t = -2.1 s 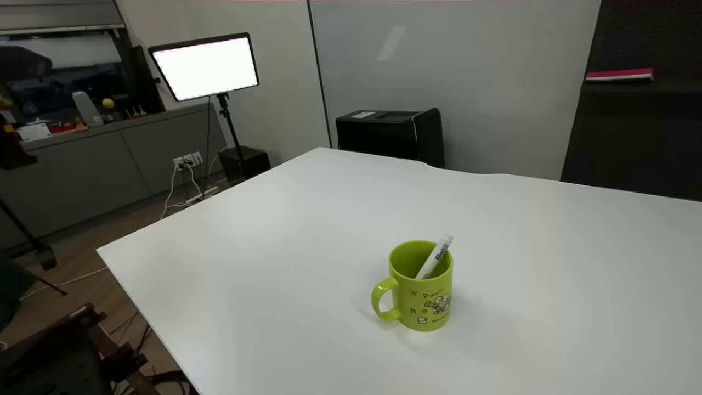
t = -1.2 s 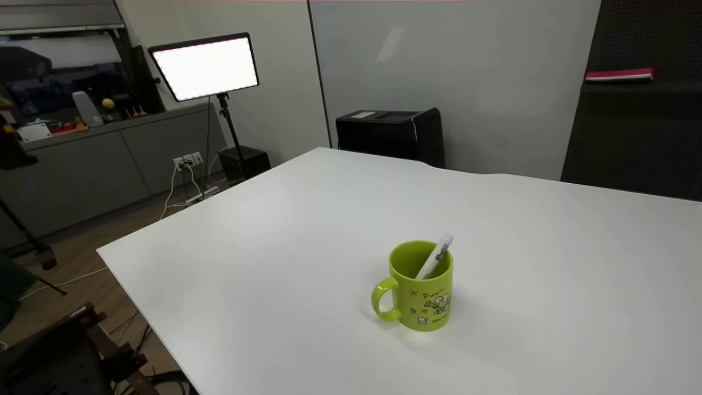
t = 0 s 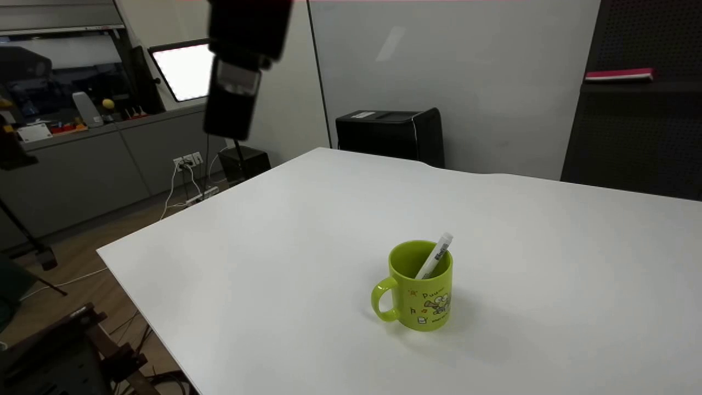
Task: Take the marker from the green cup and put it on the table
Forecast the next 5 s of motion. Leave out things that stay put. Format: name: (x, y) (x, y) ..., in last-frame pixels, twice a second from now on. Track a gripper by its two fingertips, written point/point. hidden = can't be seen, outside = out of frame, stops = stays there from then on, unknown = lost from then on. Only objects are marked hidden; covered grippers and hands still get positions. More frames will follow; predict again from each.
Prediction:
black two-finger gripper: (220, 79)/(225, 135) (323, 130)/(348, 176) (383, 159)/(422, 202) (407, 189)/(450, 233) (409, 193)/(451, 234) (409, 193)/(450, 232) (409, 201)/(450, 241) (413, 221)/(452, 261) (419, 231)/(457, 271) (425, 234)/(460, 269) (435, 243)/(453, 262)

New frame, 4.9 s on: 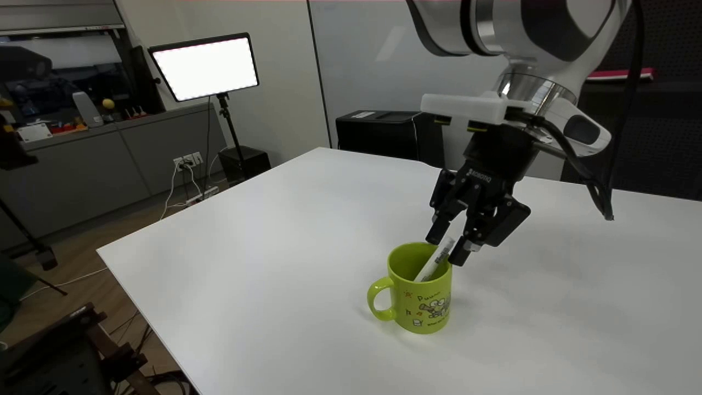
white marker with blue cap: (423, 275) (428, 280) (432, 252) (438, 222) (445, 188) (462, 162) (454, 187) (444, 191) (438, 187) (426, 209) (424, 222)
black two-finger gripper: (432, 241)/(454, 263) (441, 249)/(451, 258) (445, 220)/(454, 228) (449, 189)/(458, 196) (456, 153)/(465, 159) (464, 131)/(474, 133) (450, 162)/(459, 165) (436, 175)/(444, 178) (430, 174)/(437, 177) (412, 202)/(418, 205) (390, 224)/(412, 239)

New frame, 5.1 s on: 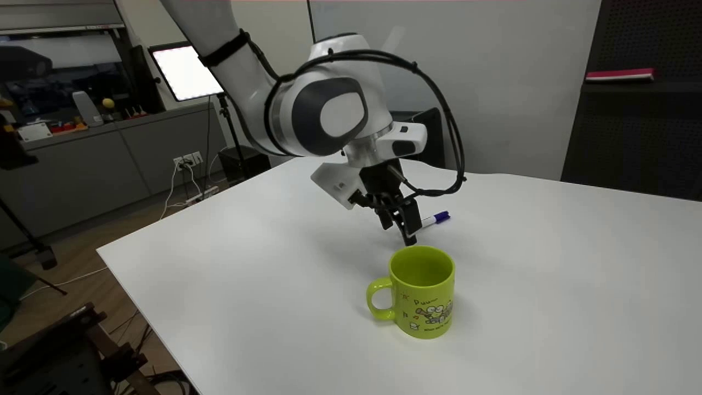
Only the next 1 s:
black two-finger gripper: (387, 227)/(411, 244) (381, 212)/(412, 228) (357, 195)/(395, 206)

